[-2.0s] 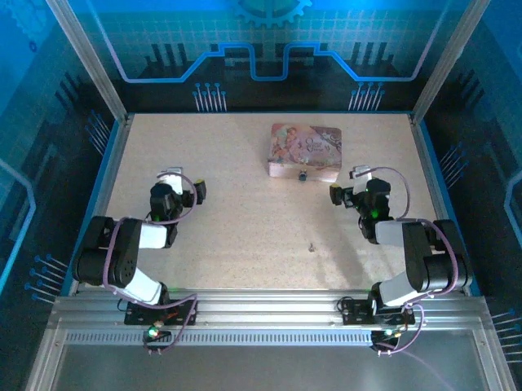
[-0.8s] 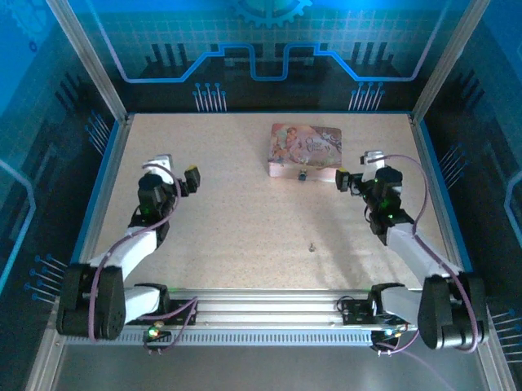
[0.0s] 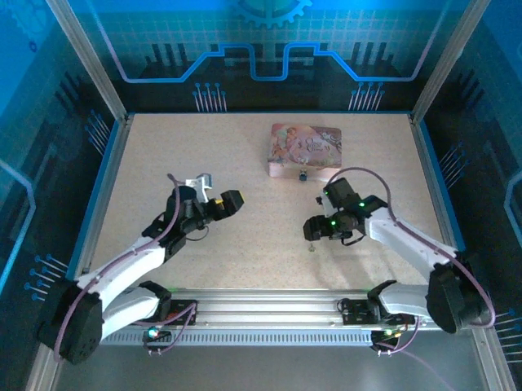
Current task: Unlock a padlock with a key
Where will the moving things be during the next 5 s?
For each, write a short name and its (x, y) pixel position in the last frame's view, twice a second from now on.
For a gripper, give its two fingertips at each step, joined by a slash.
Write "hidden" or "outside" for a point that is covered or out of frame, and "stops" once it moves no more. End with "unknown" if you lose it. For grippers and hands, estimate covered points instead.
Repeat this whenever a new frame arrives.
robot's left gripper: (221, 200)/(240, 193) (236, 202)/(253, 195) (236, 202)/(253, 195) (236, 202)/(253, 195) (236, 202)/(253, 195) (236, 201)/(253, 194) (235, 201)/(251, 193) (239, 205)/(249, 189) (245, 206)/(252, 188) stops
robot's right gripper: (308, 231)/(328, 231) (303, 239)/(317, 237) (305, 244)/(315, 242) (305, 246)/(314, 245) (307, 248)/(314, 246) (310, 247)/(313, 246) (314, 245)/(314, 245) (313, 230)/(313, 230) (312, 241)/(322, 238) (312, 247)/(322, 246) (318, 252)/(323, 251)

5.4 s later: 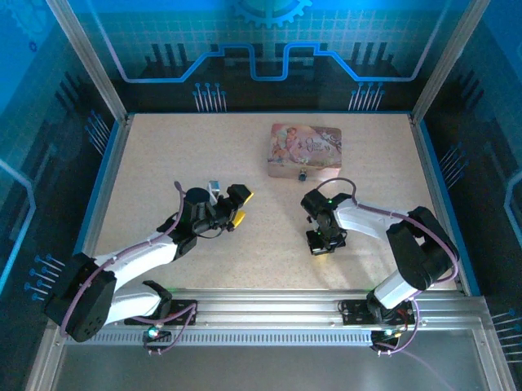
small metal key: hidden hidden hidden hidden (274, 198) (275, 196) (275, 195) (275, 195) (278, 178) (282, 178) (284, 178)
robot's left gripper: (242, 209)/(251, 191) (241, 211)/(251, 193) (251, 209)/(257, 189) (271, 202)/(270, 180) (277, 197)/(270, 176) (277, 193)/(272, 180) (275, 188)/(274, 185) (275, 188)/(275, 188) (274, 160)/(274, 160) (283, 161)/(283, 161) (284, 161)/(284, 161)
robot's right gripper: (320, 251)/(320, 251) (316, 243)/(317, 243) (307, 224)/(307, 224) (291, 199)/(291, 199) (276, 199)/(276, 199) (275, 200)/(275, 200) (279, 200)/(279, 200) (282, 202)/(287, 201) (296, 189)/(303, 187) (292, 181)/(294, 176) (283, 181)/(285, 178)

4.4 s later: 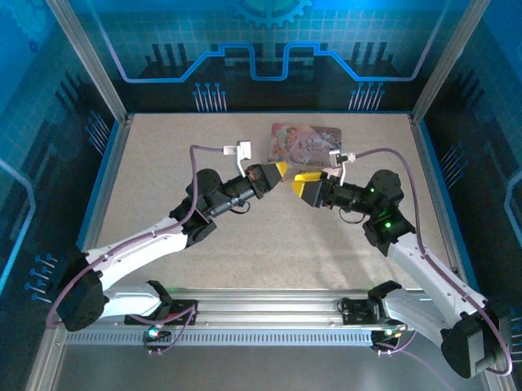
pink illustrated tin box: (305, 152) (305, 152) (305, 152) (305, 152) (305, 152) (305, 152) (305, 152) (305, 152) (305, 152) (303, 154) (300, 163)
small metal key: (282, 178) (283, 178) (284, 178) (284, 178) (304, 190) (325, 201) (345, 213) (351, 215) (356, 218) stops
robot's left gripper: (282, 161)/(282, 161) (284, 161)/(284, 161) (284, 160)/(284, 161) (284, 161)/(284, 161) (269, 159)/(279, 159) (274, 146)/(298, 148) (297, 143)/(323, 148) (321, 147)/(346, 156) (324, 156)/(346, 168) (322, 159)/(342, 174) (308, 174)/(326, 189)
robot's right gripper: (294, 181)/(297, 177) (284, 181)/(285, 178) (284, 179)/(285, 178) (286, 179)/(286, 179) (295, 190)/(295, 190) (325, 197)/(325, 197) (349, 216)/(349, 216) (359, 221)/(359, 221) stops

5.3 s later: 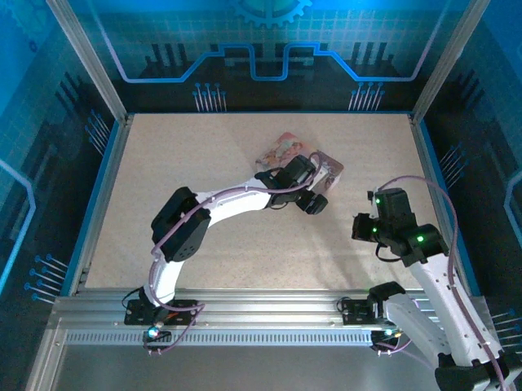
pink illustrated tin box: (299, 170) (300, 186) stops
small metal key: (355, 218) (351, 215) (341, 212) (316, 208) (312, 203) (309, 200) (309, 200) (309, 200) (309, 200) (309, 200) (314, 204)
robot's left gripper: (303, 184)/(321, 200) (309, 199)/(328, 215) (283, 187)/(305, 201) (258, 207)/(278, 213) (268, 209)/(285, 213) (273, 205)/(288, 209) (280, 207)/(292, 210) (286, 209)/(296, 213) (287, 209)/(296, 212) stops
robot's right gripper: (358, 221)/(358, 221) (355, 219)/(356, 219) (346, 215)/(346, 215) (314, 209)/(314, 209) (309, 198)/(309, 198) (310, 200)/(310, 200) (310, 200)/(310, 200) (310, 200)/(310, 200) (310, 200)/(311, 200) (311, 200)/(311, 200) (315, 205)/(315, 205)

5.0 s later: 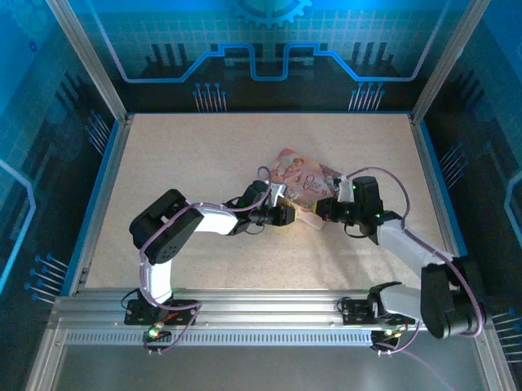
small metal key: (314, 204) (314, 226) (308, 226) (303, 222) (301, 218) (299, 217) stops
robot's right gripper: (315, 205)/(315, 205) (316, 223)/(316, 223) (310, 228)/(310, 228) (306, 223)/(306, 222) (304, 219)/(304, 219) stops

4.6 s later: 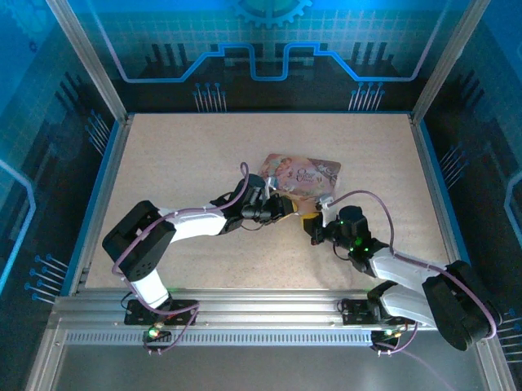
pink illustrated tin box: (299, 182) (299, 182) (299, 182) (299, 182) (296, 181) (294, 180) (291, 178) (288, 176) (285, 175) (285, 177) (285, 181)
robot's left gripper: (292, 209)/(295, 207) (292, 209)/(296, 208) (292, 209)/(296, 208) (292, 209)/(295, 207) (292, 209)/(295, 207) (289, 206)/(293, 205) (288, 204)/(291, 202) (288, 203)/(291, 201) (287, 207)/(290, 204) (286, 209)/(294, 204) (274, 212)/(284, 205)
robot's right gripper: (303, 216)/(303, 216) (303, 217)/(303, 217) (303, 217)/(303, 217) (303, 214)/(303, 214) (303, 215)/(303, 215) (299, 211)/(299, 211) (296, 208)/(296, 208) (294, 206)/(294, 206) (293, 210)/(293, 210) (293, 212)/(293, 212) (293, 215)/(293, 215)

